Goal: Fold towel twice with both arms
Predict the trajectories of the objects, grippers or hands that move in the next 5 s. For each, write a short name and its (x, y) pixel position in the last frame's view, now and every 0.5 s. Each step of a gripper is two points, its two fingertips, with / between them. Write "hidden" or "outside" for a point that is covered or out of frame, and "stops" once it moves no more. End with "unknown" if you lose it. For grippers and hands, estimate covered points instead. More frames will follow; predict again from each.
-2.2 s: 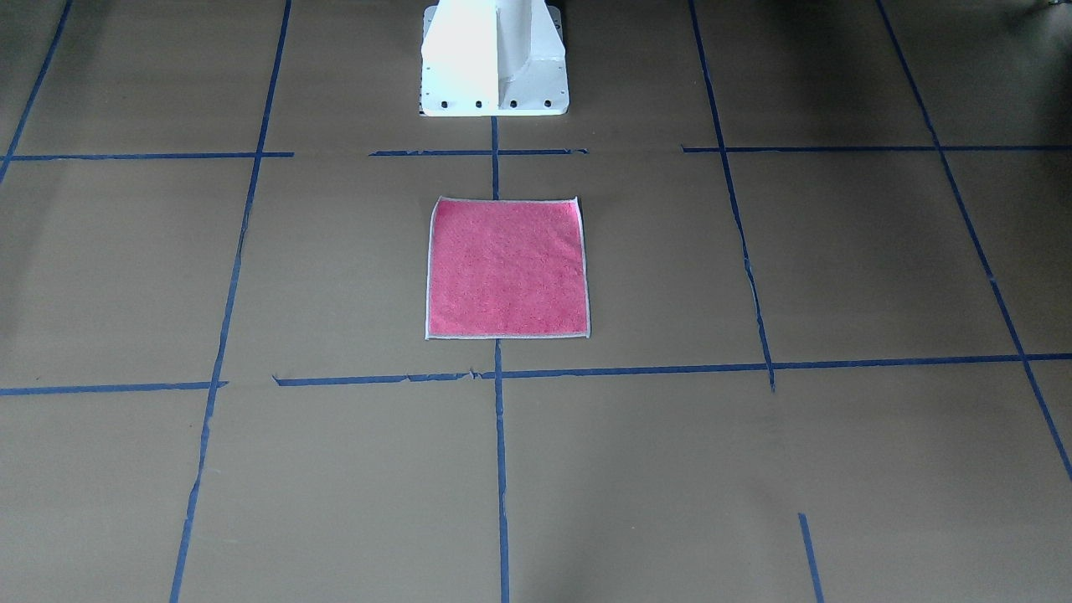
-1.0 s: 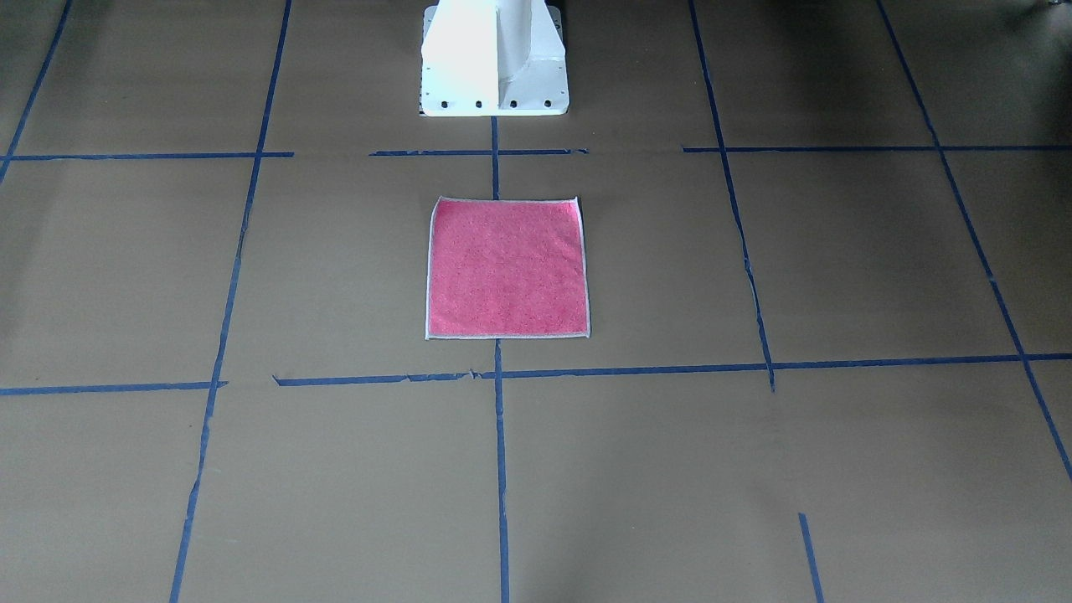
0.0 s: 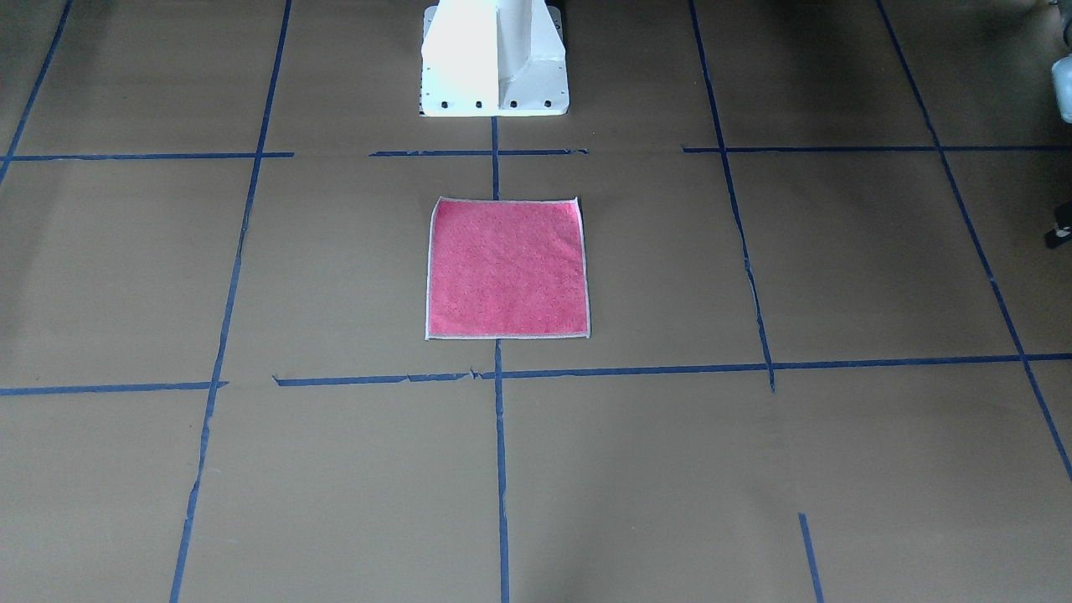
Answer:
robot's left gripper: (1070, 277)/(1004, 263) (899, 302)/(836, 290) (740, 269)/(685, 272) (640, 218)/(591, 230) (602, 200)/(558, 212) (593, 202)/(560, 212) (579, 205)/(566, 209) (568, 204)/(568, 204) stops
robot's right gripper: outside outside outside (45, 263)/outside (129, 263)/(69, 268) (159, 254)/(100, 258) (180, 251)/(120, 254) (222, 247)/(163, 248) (340, 235)/(286, 231) (431, 220)/(378, 210) (448, 215)/(402, 204)

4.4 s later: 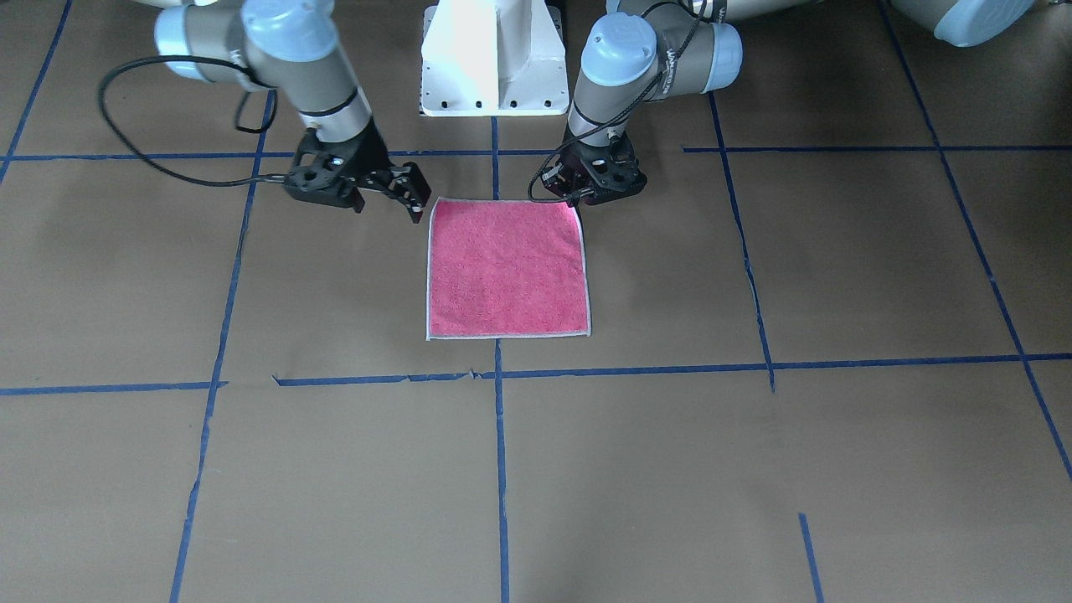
pink and grey towel: (507, 268) (507, 268) (507, 268) (507, 268) (507, 268) (507, 268) (506, 274) (504, 281) (505, 291) (506, 299) (506, 306)
robot's left gripper: (566, 203)/(566, 203) (567, 203)/(566, 204) (566, 203)/(565, 203) (566, 203)/(565, 203) (565, 203)/(565, 203) (565, 203)/(565, 203) (563, 210)/(562, 211) (561, 226)/(561, 226) (554, 253)/(553, 253) (564, 278)/(564, 278) (567, 289)/(567, 289)
robot's right gripper: (415, 223)/(362, 214) (447, 215)/(399, 204) (453, 218)/(414, 208) (452, 216)/(421, 208) (444, 212)/(430, 209) (439, 209)/(437, 209) (437, 216)/(436, 216) (423, 242)/(422, 242) (453, 266)/(452, 265) (441, 296)/(440, 296) (460, 326)/(459, 326)

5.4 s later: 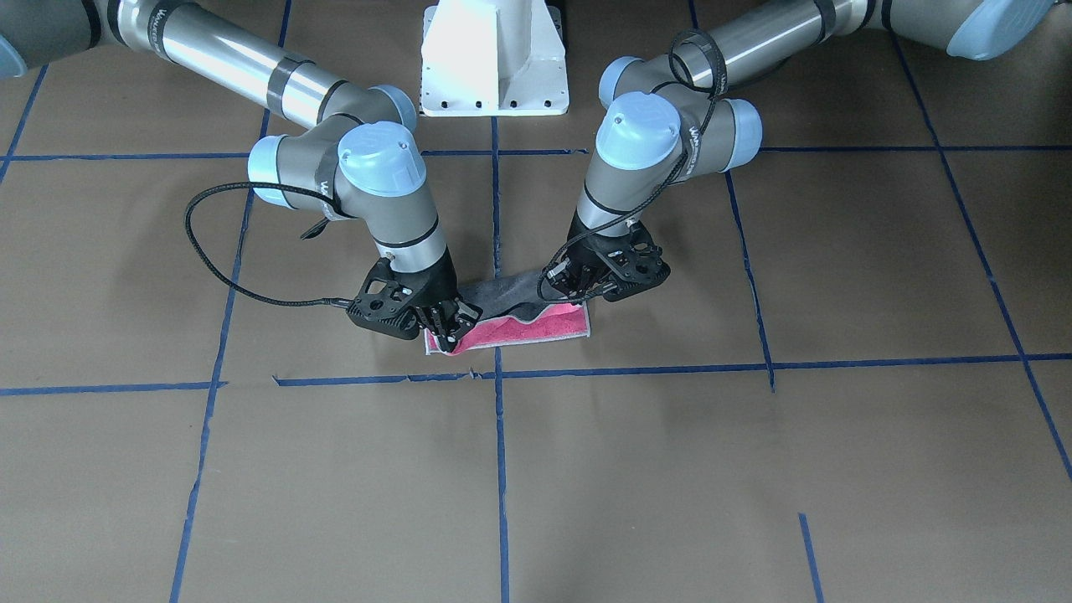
robot's left gripper: (570, 302)/(569, 302) (578, 311)/(561, 318) (604, 306)/(556, 326) (587, 283)/(548, 311) (579, 271)/(554, 300) (579, 263)/(556, 289) (570, 253)/(548, 278) (569, 258)/(550, 280) (573, 267)/(559, 284) (562, 273)/(562, 274) (530, 254)/(529, 255)
robot's right gripper: (453, 352)/(452, 352) (455, 359)/(441, 355) (455, 355)/(405, 342) (410, 352)/(357, 333) (401, 351)/(349, 332) (397, 345)/(344, 326) (399, 342)/(346, 323) (400, 341)/(347, 323) (401, 339)/(348, 321) (399, 338)/(346, 320) (376, 313)/(324, 296)

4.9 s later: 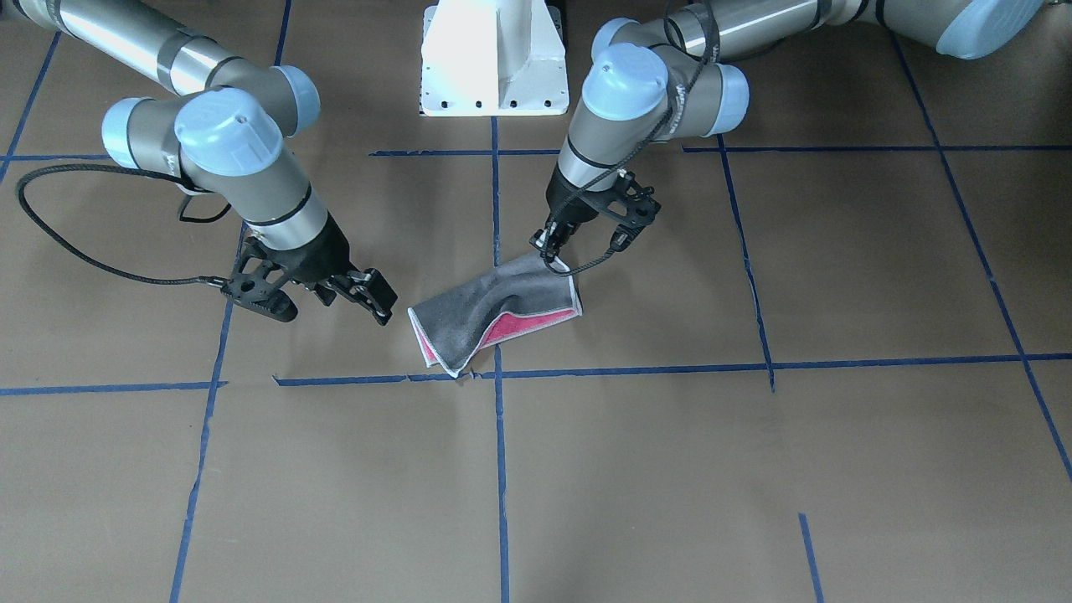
pink and grey towel: (496, 312) (474, 318) (453, 324) (444, 331) (440, 337) stops
robot's left gripper: (544, 259)/(543, 260) (480, 266)/(480, 267) (420, 304)/(419, 304) (405, 346)/(404, 346) (401, 371)/(399, 373) (410, 360)/(375, 387) (437, 324)/(387, 360) (592, 265)/(539, 287) (820, 257)/(764, 269) (1053, 251)/(995, 253) outside
robot's right gripper: (387, 326)/(335, 308) (333, 286)/(281, 272) (276, 272)/(222, 261) (257, 271)/(202, 261) (253, 270)/(198, 261) (253, 271)/(198, 261) (222, 275)/(165, 266) (143, 270)/(74, 267) outside outside outside

